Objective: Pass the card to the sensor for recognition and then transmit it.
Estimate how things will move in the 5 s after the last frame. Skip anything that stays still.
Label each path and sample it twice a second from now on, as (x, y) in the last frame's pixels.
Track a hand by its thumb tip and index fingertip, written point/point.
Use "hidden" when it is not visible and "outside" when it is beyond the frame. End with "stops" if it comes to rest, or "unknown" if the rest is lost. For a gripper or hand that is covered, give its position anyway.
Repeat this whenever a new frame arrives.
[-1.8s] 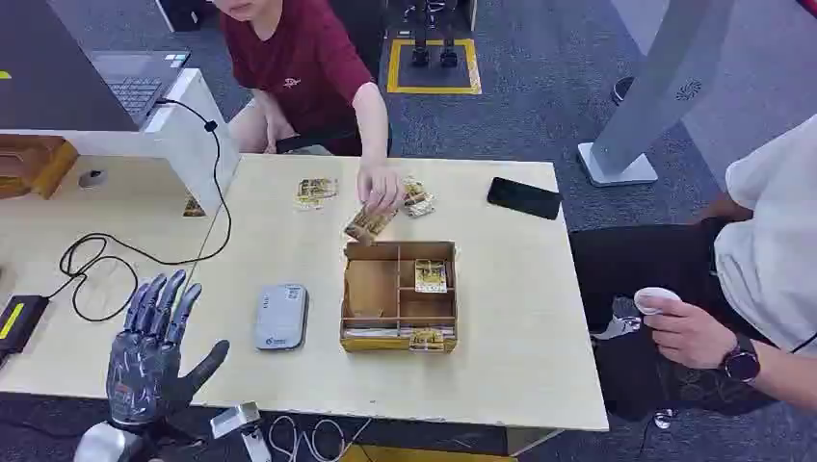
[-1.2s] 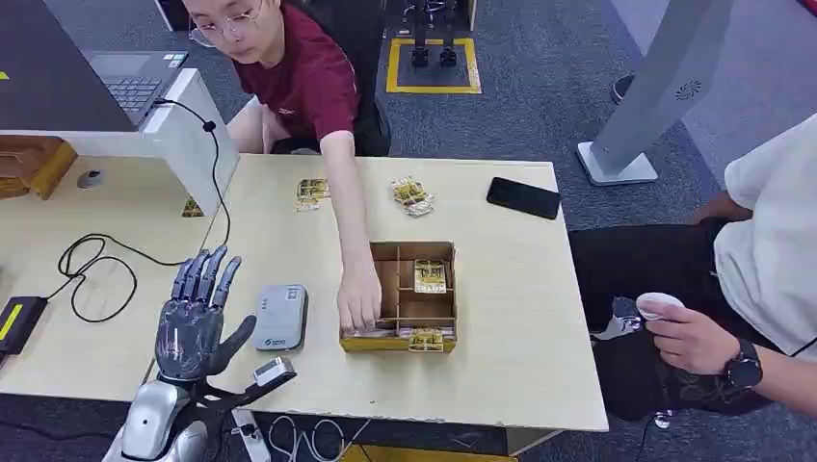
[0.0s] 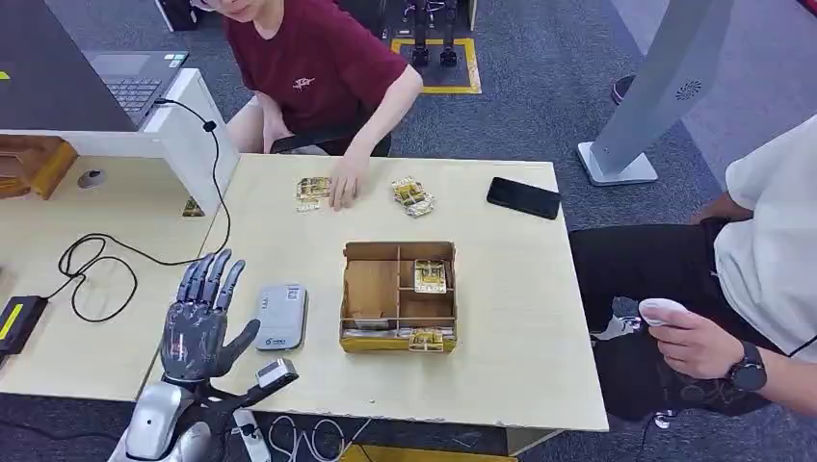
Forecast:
yellow picture card: (318, 188) (316, 187) (306, 191) (253, 285) (249, 304) (249, 297) (260, 301) (272, 305) (273, 306) stops
white handheld controller: (664, 313) (664, 311) (665, 309) (666, 309) (674, 313) (679, 311) (670, 306) (656, 303) (636, 312) (622, 325) (648, 298)
robot hand: (257, 323)/(241, 262) (255, 321)/(237, 260) (255, 319)/(234, 258) (255, 319)/(232, 258) (248, 323)/(236, 264) (239, 304)/(240, 287) (251, 303)/(248, 293) (264, 306)/(256, 294) stops
right hand of person in red: (332, 195)/(333, 207) (330, 184)/(333, 193) (318, 180)/(323, 190) (269, 264)/(277, 268) (267, 286)/(277, 285) (261, 272)/(267, 286) (277, 232)/(284, 246) (294, 193)/(303, 205) (299, 191)/(307, 202) (301, 193)/(308, 203) (271, 112)/(270, 121)
left hand of person in red: (278, 142)/(268, 152) (275, 140)/(265, 149) (271, 135)/(262, 144) (266, 142)/(257, 151) (267, 142)/(258, 151) (266, 141)/(257, 150) (266, 140)/(257, 149) (266, 138)/(256, 148) (266, 132)/(256, 142) (265, 126)/(254, 134) (263, 121)/(252, 128)
hand of person in white: (674, 308)/(643, 313) (673, 306)/(644, 311) (674, 305)/(645, 309) (677, 305)/(647, 310) (684, 306)/(656, 317) (679, 297)/(656, 313) (671, 292)/(646, 310) (659, 291)/(632, 310) (637, 300)/(614, 321) (621, 311)/(600, 333) (649, 283)/(623, 304)

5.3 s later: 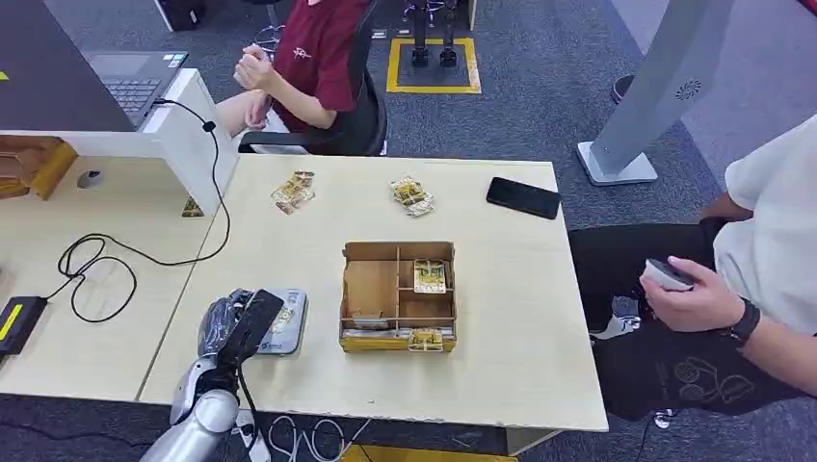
yellow picture card: (268, 313) (258, 246) (243, 214) (232, 205) (234, 201) (255, 187) (226, 60) (210, 16) (193, 20) (199, 15) (181, 23)
white handheld controller: (669, 276) (651, 251) (628, 259) (623, 260) (638, 256) (675, 247) (765, 235) (750, 244) (696, 243) (678, 248) (663, 251)
robot hand: (258, 308)/(250, 295) (244, 248)/(235, 236) (229, 216)/(221, 204) (220, 207)/(212, 195) (221, 210)/(205, 190) (233, 214)/(196, 177) (289, 277)/(242, 209) (340, 391)/(334, 321) (351, 411)/(361, 360) (351, 380)/(359, 323) (351, 362)/(351, 304)
right hand of person in red: (248, 50)/(243, 59) (280, 33)/(271, 55) (231, 47)/(221, 70) (248, 116)/(253, 152) (256, 186)/(258, 207) (270, 177)/(270, 195) (237, 69)/(231, 76) (216, 15)/(204, 18) (201, 15)/(186, 17) (207, 6)/(175, 3) (188, 14)/(148, 10)
left hand of person in red: (262, 117)/(250, 125) (292, 98)/(288, 114) (253, 59)/(243, 69) (239, 103)/(228, 112) (245, 123)/(233, 133) (247, 123)/(237, 134) (246, 123)/(236, 135) (245, 125)/(234, 136) (242, 124)/(232, 135) stops
hand of person in white: (670, 259)/(642, 280) (647, 232)/(624, 253) (621, 242)/(604, 262) (616, 244)/(600, 265) (634, 242)/(614, 257) (681, 236)/(649, 242) (764, 220)/(742, 219) (754, 232)/(729, 230) (701, 236)/(677, 239) (686, 243)/(660, 246) (670, 248)/(643, 250)

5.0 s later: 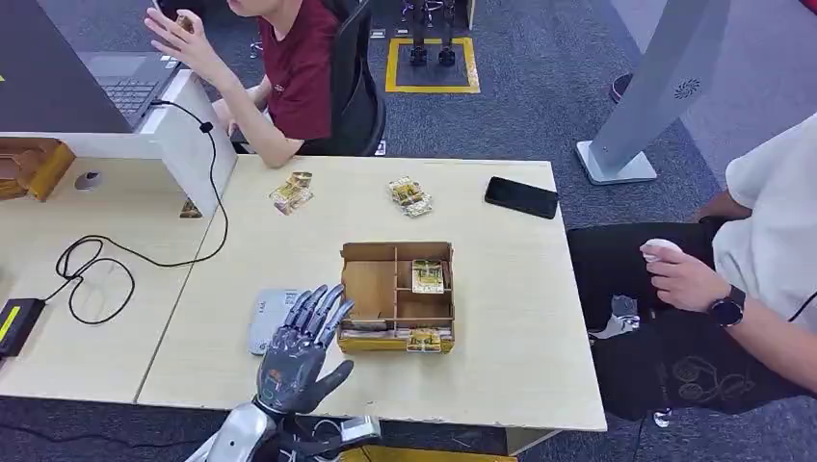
yellow picture card: (181, 23) (173, 21) (165, 19) (163, 19) (166, 28) (166, 33) (163, 17) (167, 21) (183, 33) (193, 28) (193, 26)
white handheld controller: (663, 251) (660, 249) (657, 246) (656, 239) (654, 236) (646, 237) (640, 237) (636, 237) (640, 237) (647, 232) (748, 185)
robot hand: (351, 362)/(351, 304) (352, 362)/(352, 302) (352, 361)/(353, 300) (356, 360)/(357, 296) (364, 356)/(363, 292) (370, 359)/(369, 296) (372, 358)/(374, 294) (370, 352)/(373, 292) (368, 344)/(373, 305) (364, 336)/(370, 324) (371, 325)/(377, 314)
right hand of person in red: (188, 14)/(148, 10) (185, 19)/(146, 10) (183, 24)/(145, 9) (183, 26)/(151, 14) (183, 27)/(149, 18) (180, 25)/(148, 18) (183, 21)/(158, 10) (184, 20)/(160, 12) (196, 13)/(179, 14) (200, 15)/(184, 5) (202, 17)/(185, 6)
hand of person in white: (670, 248)/(643, 250) (668, 245)/(640, 247) (666, 242)/(638, 244) (665, 235)/(637, 236) (663, 234)/(636, 234) (655, 233)/(629, 234) (648, 234)/(621, 235) (645, 234)/(619, 236) (649, 234)/(623, 237) (656, 230)/(631, 231) (753, 182)/(724, 181)

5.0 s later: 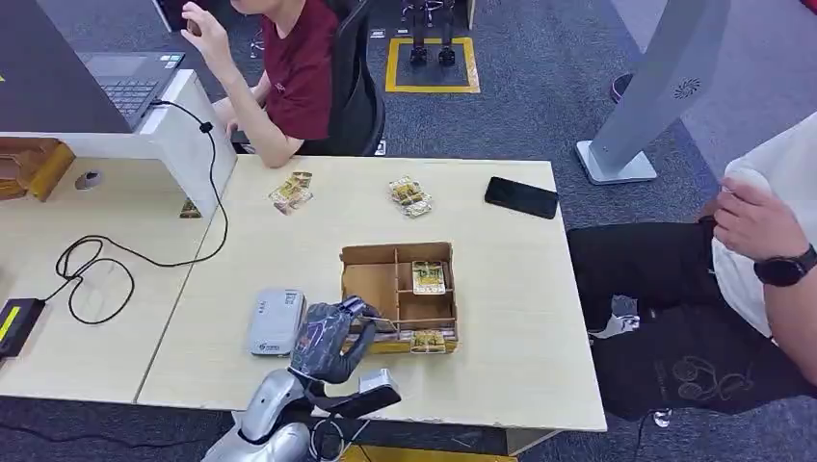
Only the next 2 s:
yellow picture card: (193, 26) (177, 46) (161, 66) (154, 74) (154, 74)
yellow picture card: (375, 323) (341, 265) (307, 208) (287, 188) (281, 190)
white handheld controller: (748, 185) (692, 190) (636, 196) (614, 197) (614, 197)
robot hand: (371, 325)/(377, 314) (337, 270)/(343, 258) (302, 214)/(308, 202) (281, 192)/(287, 181) (274, 193)/(278, 181)
right hand of person in red: (202, 17)/(185, 6) (192, 31)/(165, 32) (183, 46)/(146, 57) (227, 84)/(203, 98) (274, 116)/(268, 129)
hand of person in white: (753, 182)/(724, 181) (698, 188)/(669, 190) (644, 193)/(614, 198) (622, 195)/(592, 201) (622, 194)/(592, 200)

